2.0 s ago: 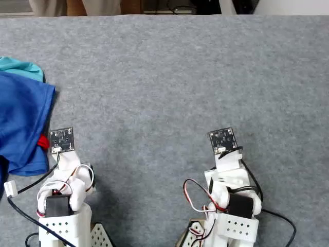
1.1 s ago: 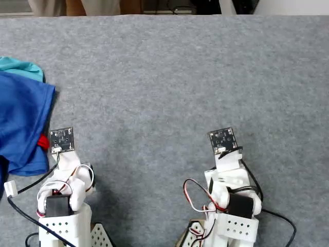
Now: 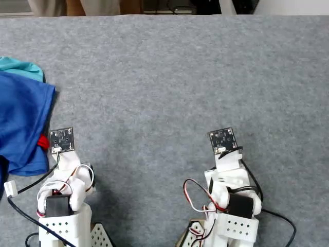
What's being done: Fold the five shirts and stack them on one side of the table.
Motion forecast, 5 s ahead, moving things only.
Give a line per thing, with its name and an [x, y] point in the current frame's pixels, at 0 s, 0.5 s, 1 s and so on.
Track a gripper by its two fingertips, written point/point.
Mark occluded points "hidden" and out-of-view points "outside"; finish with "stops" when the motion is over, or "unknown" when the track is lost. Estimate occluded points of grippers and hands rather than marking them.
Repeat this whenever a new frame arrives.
left gripper: [73, 181]/[78, 181] [73, 181]/[78, 181] [73, 181]/[78, 181] [73, 181]/[78, 181] [73, 181]/[78, 181] [73, 181]/[78, 181] [73, 181]/[78, 181] [74, 181]/[78, 181] [76, 180]/[80, 180] [47, 166]/[51, 163] [18, 152]/[22, 146]
right gripper: [222, 176]/[226, 175] [222, 176]/[226, 175] [222, 176]/[226, 175] [222, 176]/[226, 175] [222, 176]/[226, 175] [225, 162]/[229, 162] [233, 129]/[236, 128] [238, 107]/[241, 107] [228, 134]/[231, 133] [233, 133]/[237, 132] [238, 131]/[243, 131]

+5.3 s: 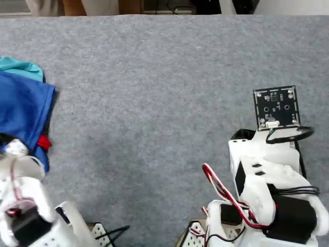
blue shirt: [22, 121] [22, 121] [22, 121] [22, 121] [22, 123] [59, 118] [81, 107] [23, 89] [2, 120] [6, 154] [7, 164]
white shirt: hidden hidden hidden hidden hidden hidden [47, 114] [35, 101] [4, 114] [4, 121] [5, 122]
left gripper: [1, 143]/[5, 136] outside outside outside outside outside [84, 85]/[89, 84] outside outside outside outside
right gripper: [242, 131]/[246, 131] [241, 132]/[256, 133] [240, 134]/[261, 135] [240, 134]/[261, 135] [240, 134]/[261, 135] [240, 135]/[261, 136] [240, 138]/[260, 139] [237, 152]/[253, 151] [235, 156]/[246, 156] [234, 157]/[241, 156] [233, 156]/[238, 156]

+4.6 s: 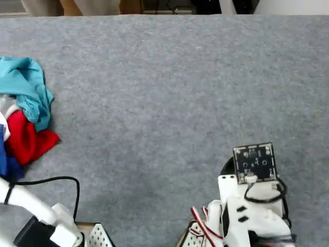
blue shirt: [7, 161] [7, 165] [8, 172] [10, 167] [31, 139] [96, 130] [148, 150] [142, 153] [129, 148] [140, 159] [154, 170]
white shirt: [4, 122] [5, 122] [5, 119] [5, 120] [12, 120] [21, 149] [23, 161] stops
left gripper: outside outside outside outside outside [94, 106]/[99, 105] [144, 134]/[158, 134] [134, 132]/[182, 131] [107, 117]/[156, 111] [138, 143]/[174, 154] [128, 144]/[145, 153]
right gripper: [234, 157]/[240, 156] [233, 156]/[238, 155] [233, 156]/[238, 155] [233, 156]/[238, 155] [233, 156]/[238, 155] [237, 157]/[242, 156] [252, 160]/[257, 160] [253, 158]/[258, 159] [253, 152]/[258, 153] [257, 151]/[262, 153] [260, 153]/[265, 154]

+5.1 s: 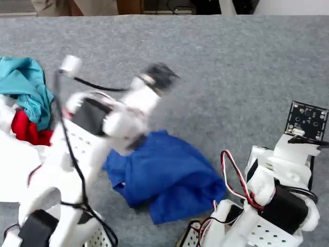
white shirt: [23, 161] [25, 159] [26, 157] [18, 147] hidden [2, 113] [7, 132] stops
red shirt: [27, 136] [27, 136] [27, 136] [25, 131] [7, 87] [4, 99] [8, 102] stops
left gripper: [123, 143]/[137, 149] [68, 140]/[80, 144] [12, 138]/[23, 139] outside outside outside outside outside outside [37, 170]/[42, 168] [36, 175]/[41, 173]
right gripper: [261, 153]/[266, 154] [260, 154]/[265, 155] [260, 154]/[265, 156] [260, 154]/[265, 156] [260, 154]/[265, 156] [259, 155]/[264, 156] [254, 157]/[259, 158] [244, 158]/[249, 158] [220, 142]/[229, 140] [178, 143]/[189, 138] [158, 147]/[171, 142]

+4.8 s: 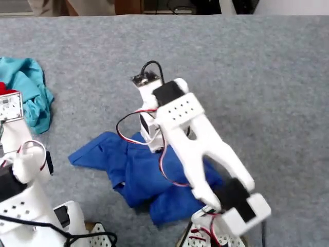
blue shirt: [157, 172] [157, 172] [154, 170] [158, 134] [197, 103] [206, 68] [183, 95] [171, 122] [171, 122] [169, 122] [164, 104]
left gripper: [39, 172]/[44, 170] [32, 180]/[37, 178] [32, 180]/[37, 178] [42, 175]/[47, 173] [57, 173]/[62, 173] [63, 172]/[68, 172] [63, 172]/[68, 172] [54, 170]/[59, 169] [38, 167]/[42, 164] stops
right gripper: [159, 146]/[173, 140] [156, 150]/[168, 145] [154, 140]/[158, 138] [169, 103]/[173, 101] [212, 82]/[216, 82] [223, 59]/[228, 58] [202, 75]/[213, 71] [169, 98]/[185, 92] [135, 108]/[150, 100] [144, 99]/[151, 96] [154, 75]/[159, 73]

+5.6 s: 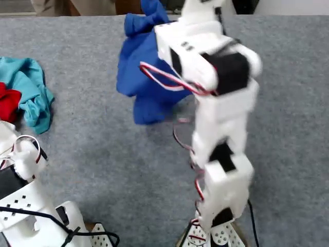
blue shirt: [157, 66] [168, 111] [179, 157] [181, 166] [181, 166] [187, 160] [198, 149] [208, 151] [210, 163] [211, 171] [211, 171]
left gripper: [35, 166]/[39, 163] [35, 166]/[39, 163] [35, 166]/[39, 163] [38, 165]/[43, 162] [43, 164]/[47, 162] [55, 161]/[60, 159] [72, 155]/[78, 154] [99, 150]/[108, 151] [137, 144]/[148, 147] [161, 141]/[170, 144] [163, 141]/[169, 144]
right gripper: [168, 33]/[173, 31] [178, 80]/[188, 76] [188, 126]/[203, 120] [177, 136]/[191, 130] [160, 137]/[172, 132] [183, 129]/[193, 125] [233, 114]/[240, 114] [274, 120]/[278, 122] [292, 153]/[296, 156] [303, 172]/[306, 176] [303, 172]/[306, 176]

